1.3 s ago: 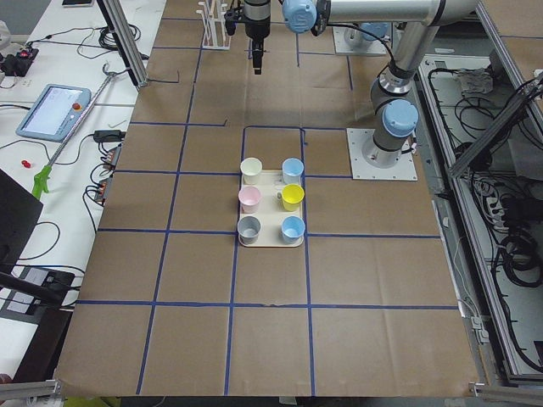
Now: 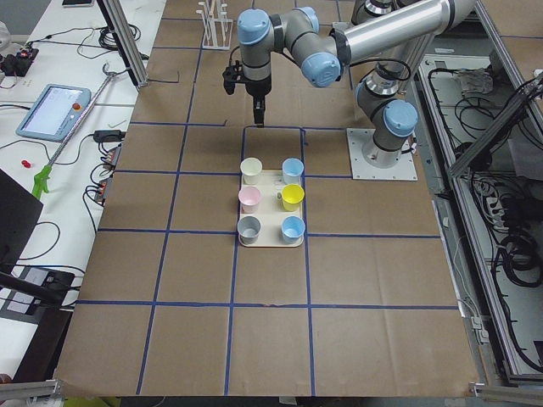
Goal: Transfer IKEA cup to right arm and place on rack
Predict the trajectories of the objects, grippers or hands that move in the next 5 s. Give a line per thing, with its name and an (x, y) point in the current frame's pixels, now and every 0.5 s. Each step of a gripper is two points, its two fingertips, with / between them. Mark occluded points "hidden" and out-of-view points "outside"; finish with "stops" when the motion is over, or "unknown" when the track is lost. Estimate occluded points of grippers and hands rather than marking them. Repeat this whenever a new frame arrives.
cream plastic cup: (251, 170) (251, 170) (251, 171) (251, 171) (251, 172) (251, 170) (249, 163) (232, 136) (211, 103) (198, 70) (195, 43)
robot's left gripper: (261, 127)/(262, 106) (260, 143)/(261, 123) (251, 158)/(253, 139) (252, 170)/(254, 150) (255, 170)/(256, 154) (255, 165)/(255, 163) (251, 156)/(251, 156) (240, 134)/(240, 133) (219, 99)/(219, 98) (194, 58)/(195, 57) (206, 38)/(206, 38)
robot's right gripper: outside (253, 1)/outside outside outside outside outside/(250, 7) outside/(253, 13) outside/(253, 6) outside/(258, 8) stops

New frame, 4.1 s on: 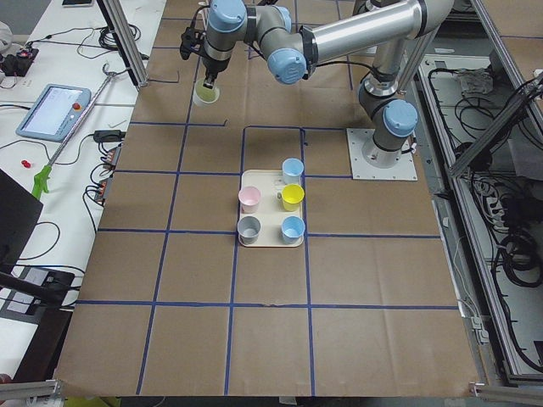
cream plastic cup: (205, 93) (194, 61) (202, 40) (226, 30) (230, 26) stops
robot's left gripper: (210, 86)/(210, 85) (193, 49)/(194, 48) (215, 38)/(216, 37) (237, 28)/(237, 28) (243, 23)/(243, 23) (244, 22)/(244, 22) (244, 22)/(244, 22) (244, 22)/(244, 22) (244, 22)/(244, 22) (244, 22)/(244, 22) (239, 23)/(244, 21)
robot's right gripper: outside/(258, 8) outside/(258, 8) outside/(258, 8) outside/(256, 17) outside/(247, 19) (231, 4)/(242, 23) (228, 10)/(238, 28) (229, 12)/(239, 30) stops

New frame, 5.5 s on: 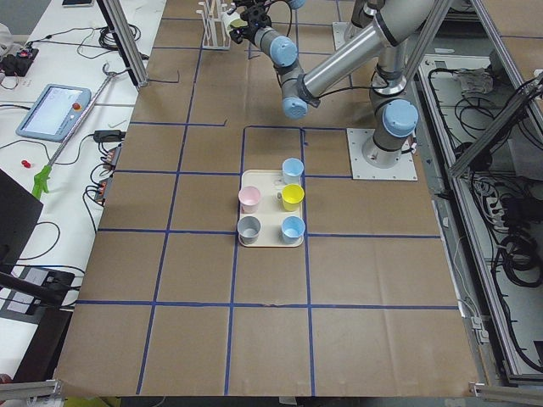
cream plastic cup: (232, 23) (224, 15) (215, 6) (209, 1) hidden hidden hidden (199, 7) (201, 16) stops
robot's left gripper: (232, 27)/(250, 17) (226, 39)/(244, 27) (206, 63)/(219, 46) (195, 80)/(201, 60) (218, 79)/(218, 59) (244, 72)/(242, 53) (260, 81)/(259, 64) (282, 116)/(281, 97) (291, 140)/(291, 120) (286, 157)/(286, 137) (286, 168)/(287, 148)
robot's right gripper: (230, 16)/(237, 29) (222, 7)/(230, 21) outside/(217, 4) outside outside outside outside (197, 5)/outside (200, 7)/outside (199, 4)/outside outside

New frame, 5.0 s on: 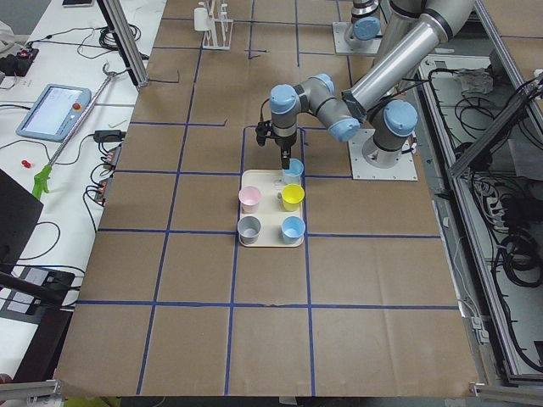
light blue plastic cup: (293, 171) (293, 173) (293, 174) (288, 168) (272, 148) (256, 127) (238, 102) (219, 74) (200, 46) (206, 34) (219, 29)
robot's left gripper: (287, 168)/(287, 149) (291, 168)/(291, 149) (293, 169)/(293, 154) (294, 167)/(294, 166) (288, 148)/(288, 148) (266, 121)/(266, 121) (229, 85)/(229, 85) (206, 49)/(206, 49) (203, 35)/(203, 35) (218, 38)/(219, 38) (231, 29)/(231, 28)
robot's right gripper: outside outside outside/(224, 1) outside/(230, 13) outside/(231, 15) outside/(232, 14) outside/(231, 13) outside/(230, 12) outside/(230, 12) outside/(230, 12) outside/(229, 16)

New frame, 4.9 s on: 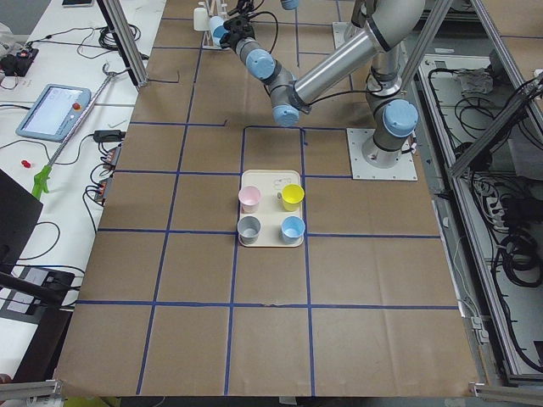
robot's left gripper: (229, 30)/(230, 30) (231, 28)/(232, 28) (231, 28)/(232, 28) (231, 28)/(232, 28) (231, 28)/(232, 28) (231, 28)/(232, 28) (231, 28)/(232, 28) (231, 28)/(231, 28) (231, 28)/(231, 28) (226, 30)/(234, 26) (218, 37)/(238, 26)
robot's right gripper: outside/(229, 15) outside/(228, 19) (219, 4)/(230, 24) (216, 8)/(227, 27) (214, 11)/(225, 30) (213, 14)/(225, 33) (211, 16)/(223, 35) (211, 19)/(222, 36) stops

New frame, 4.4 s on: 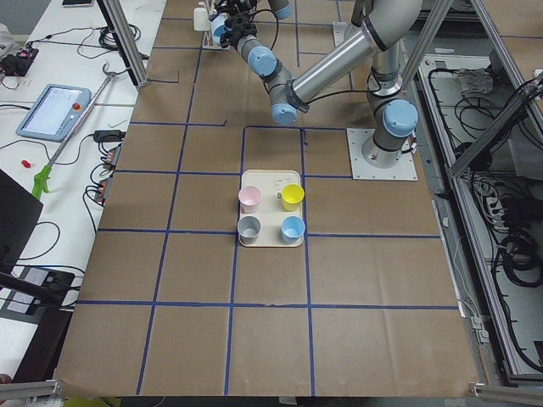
light blue plastic cup: (220, 28) (215, 21) (210, 14) (207, 9) hidden hidden hidden hidden hidden (204, 3) (204, 3)
robot's left gripper: (227, 29)/(234, 26) (219, 36)/(239, 25) (206, 52)/(226, 38) (184, 75)/(195, 54) (198, 91)/(202, 70) (229, 83)/(230, 64) (243, 79)/(244, 61) (248, 79)/(248, 62) (247, 75)/(247, 58) stops
robot's right gripper: (211, 22)/(219, 35) (211, 22)/(219, 35) (205, 13)/(213, 26) outside/(200, 3) outside outside outside outside outside outside outside

